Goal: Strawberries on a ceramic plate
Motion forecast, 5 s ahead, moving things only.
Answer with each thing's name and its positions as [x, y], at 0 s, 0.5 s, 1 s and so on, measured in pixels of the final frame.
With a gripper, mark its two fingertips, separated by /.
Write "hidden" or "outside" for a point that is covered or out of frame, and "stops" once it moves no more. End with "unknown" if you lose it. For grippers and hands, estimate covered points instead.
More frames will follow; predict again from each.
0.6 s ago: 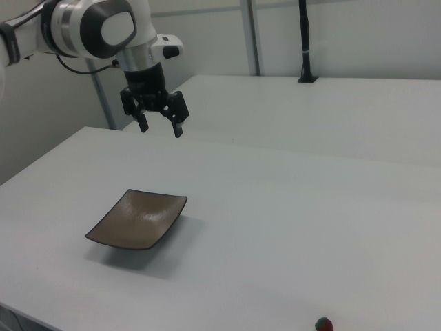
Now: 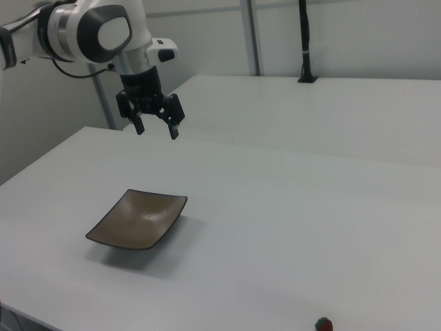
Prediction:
red strawberry: [324, 326] [324, 326] [324, 326] [324, 326] [324, 326] [324, 326] [324, 326] [324, 326] [324, 326] [322, 320] [318, 313]
gripper: [175, 138]/[144, 134] [182, 148]/[151, 143] [218, 162]/[181, 160] [246, 188]/[206, 191] [270, 222]/[227, 224] [297, 263]/[255, 268] [327, 291]/[284, 300] [347, 309]/[304, 320] [342, 321]/[313, 329] [335, 326]/[320, 330] [328, 313]/[313, 318]

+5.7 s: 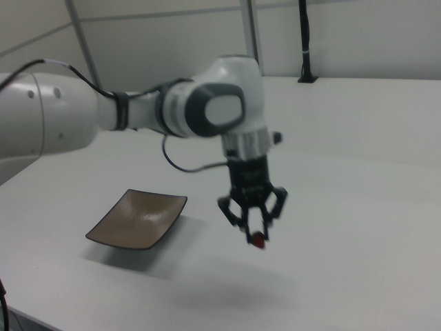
red strawberry: [258, 240] [212, 200] [172, 188] [156, 200] [146, 212] [147, 222] [148, 223] stops
gripper: [268, 242]/[253, 244] [220, 200]/[206, 202] [179, 188]/[166, 189] [153, 198]/[141, 199] [152, 212]/[141, 212] [151, 217]/[136, 217] [159, 201]/[128, 202] [153, 159]/[123, 160] [167, 148]/[137, 144] [176, 141]/[147, 136] [163, 140]/[133, 134]

